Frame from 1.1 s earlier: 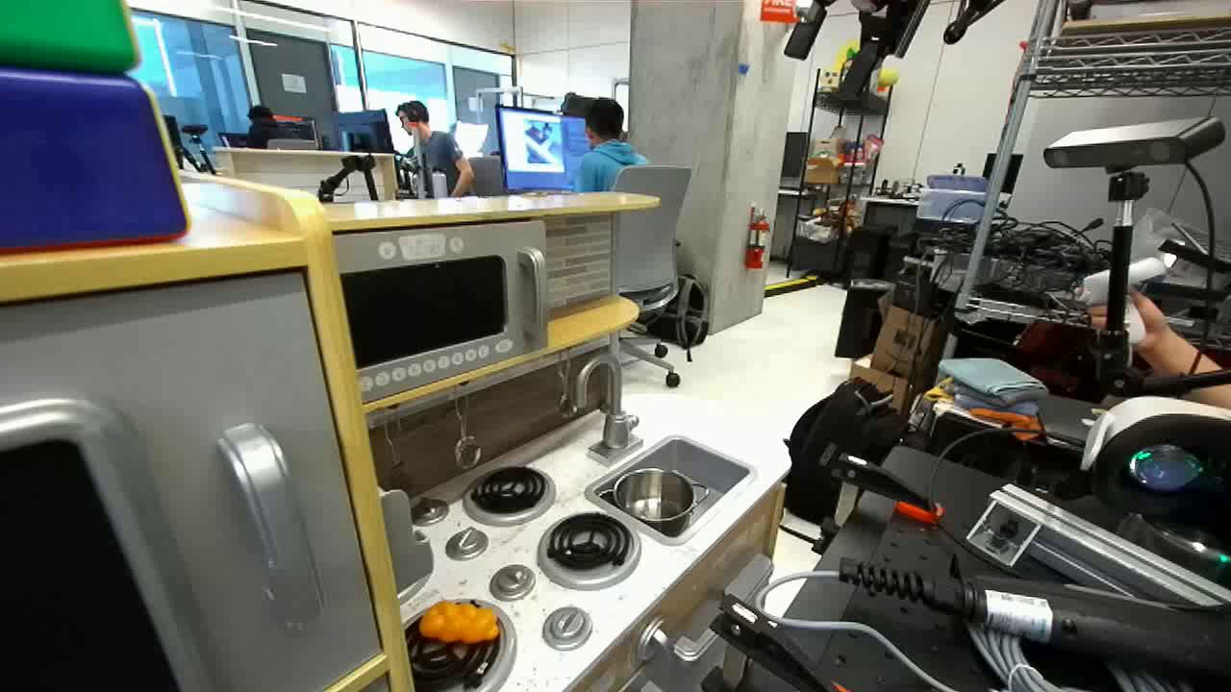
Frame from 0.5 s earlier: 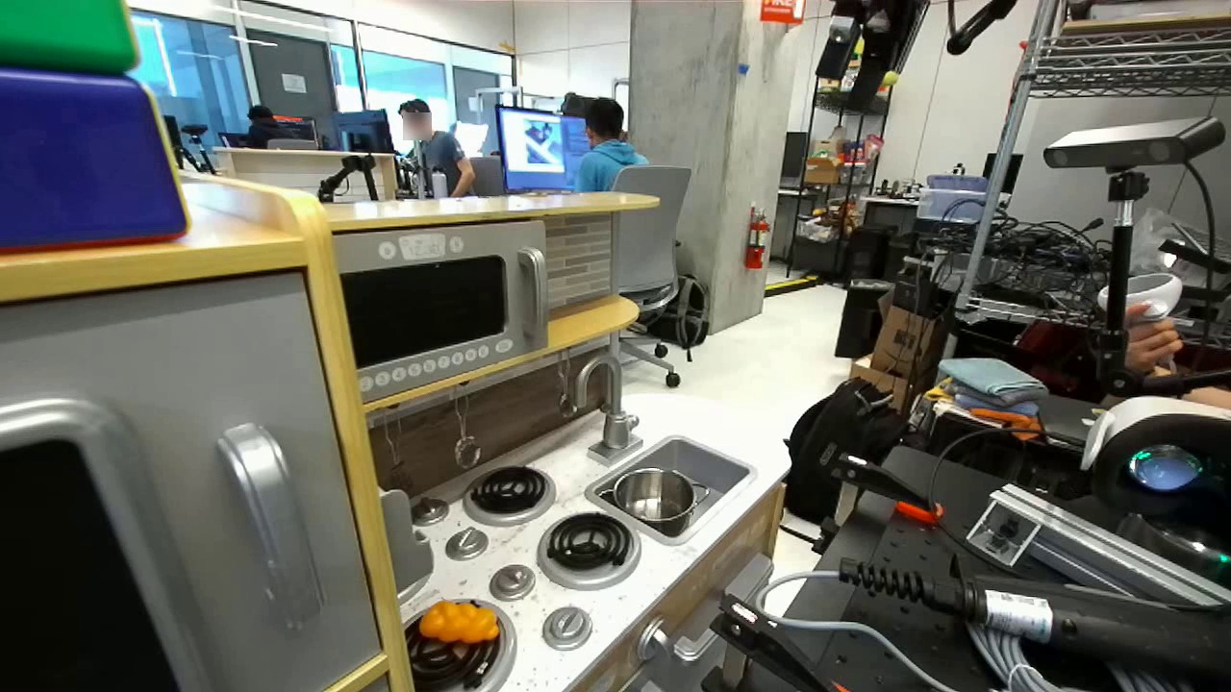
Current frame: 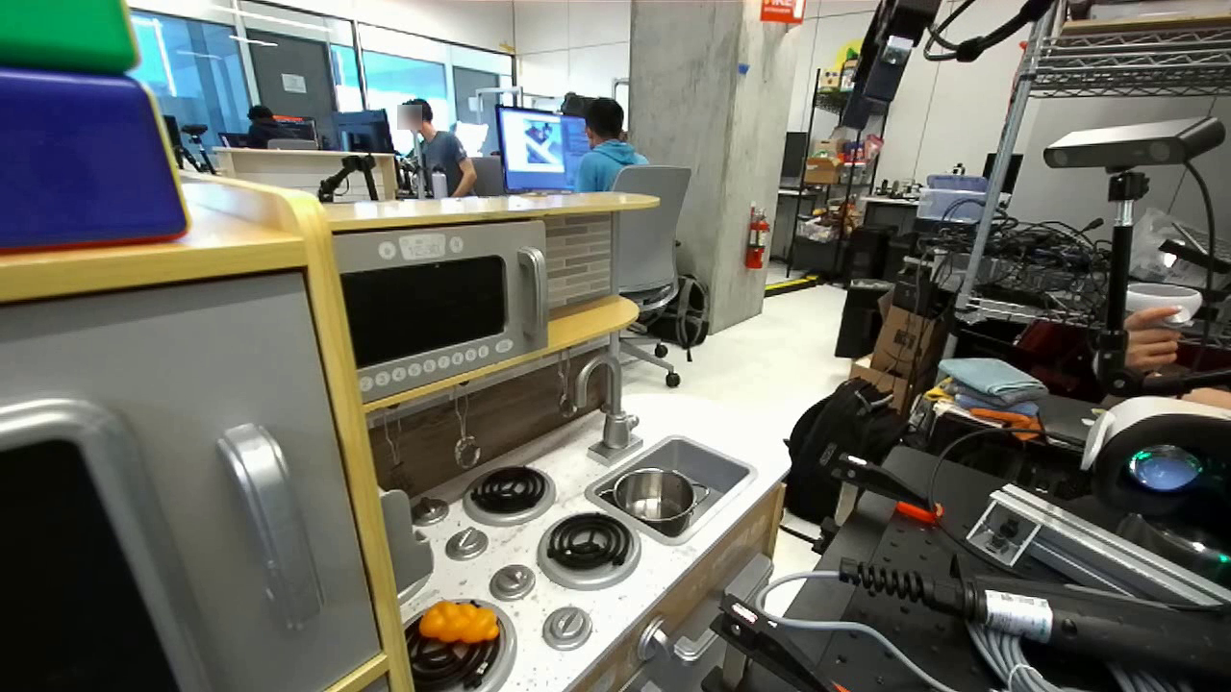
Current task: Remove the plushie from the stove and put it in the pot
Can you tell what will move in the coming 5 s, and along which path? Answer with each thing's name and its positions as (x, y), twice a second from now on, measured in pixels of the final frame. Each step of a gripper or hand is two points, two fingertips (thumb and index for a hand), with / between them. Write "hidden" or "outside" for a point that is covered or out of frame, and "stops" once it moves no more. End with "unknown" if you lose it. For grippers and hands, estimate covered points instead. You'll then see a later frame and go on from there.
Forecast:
orange plushie: (458, 623) (458, 623) (458, 623) (458, 623) (458, 623) (458, 623) (458, 623) (458, 623) (458, 623) (473, 604) (491, 582)
human hand: (1166, 309)/(1125, 321) (1127, 371)/(1086, 379) (1088, 433)/(1046, 436) (1074, 452)/(1033, 454) (1111, 383)/(1073, 390) (1148, 315)/(1114, 327) (1138, 313)/(1107, 330) (1106, 345)/(1077, 367) (1074, 376)/(1047, 405) outside outside
gripper: (856, 128)/(878, 104) (843, 136)/(894, 118) (808, 177)/(845, 174) (693, 322)/(708, 353) (602, 426)/(594, 484) (582, 451)/(568, 510) (577, 470)/(555, 525) (541, 537)/(514, 598) (494, 575)/(459, 645) (484, 588)/(449, 650) (470, 592)/(452, 623)

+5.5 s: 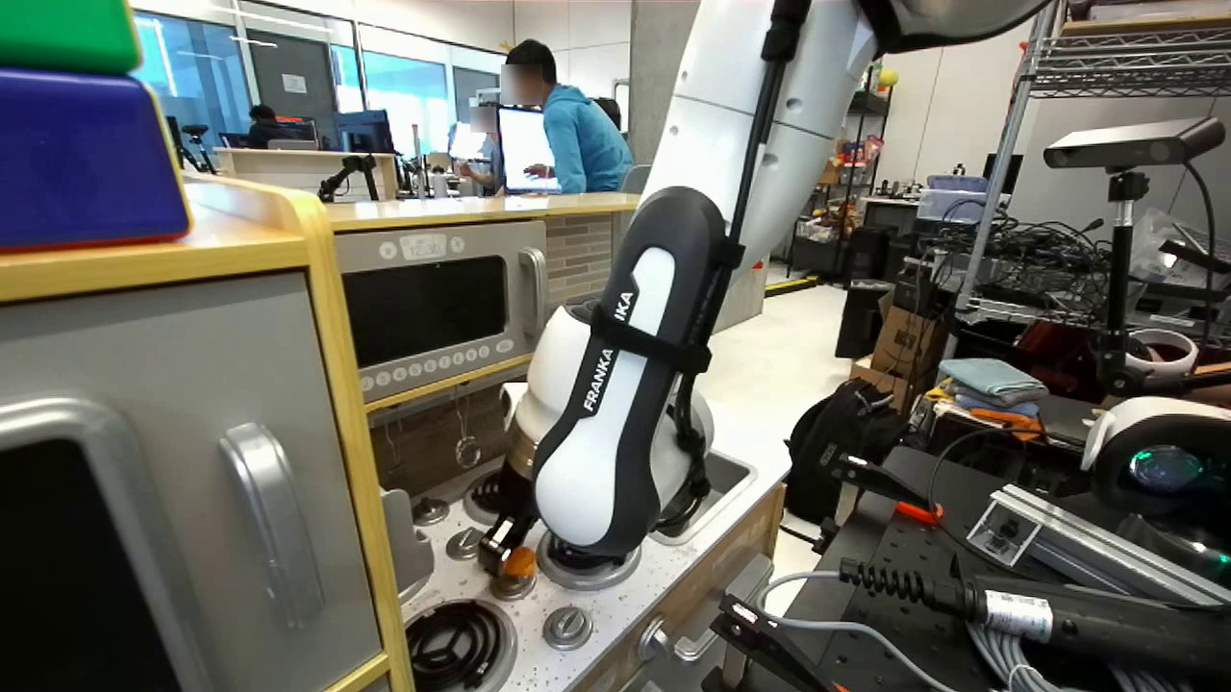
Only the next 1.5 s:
orange plushie: (510, 559) (563, 541) (616, 523) (665, 506)
gripper: (509, 547)/(491, 572) (617, 480)/(600, 496) (661, 484)/(643, 497) (679, 506)/(659, 519)

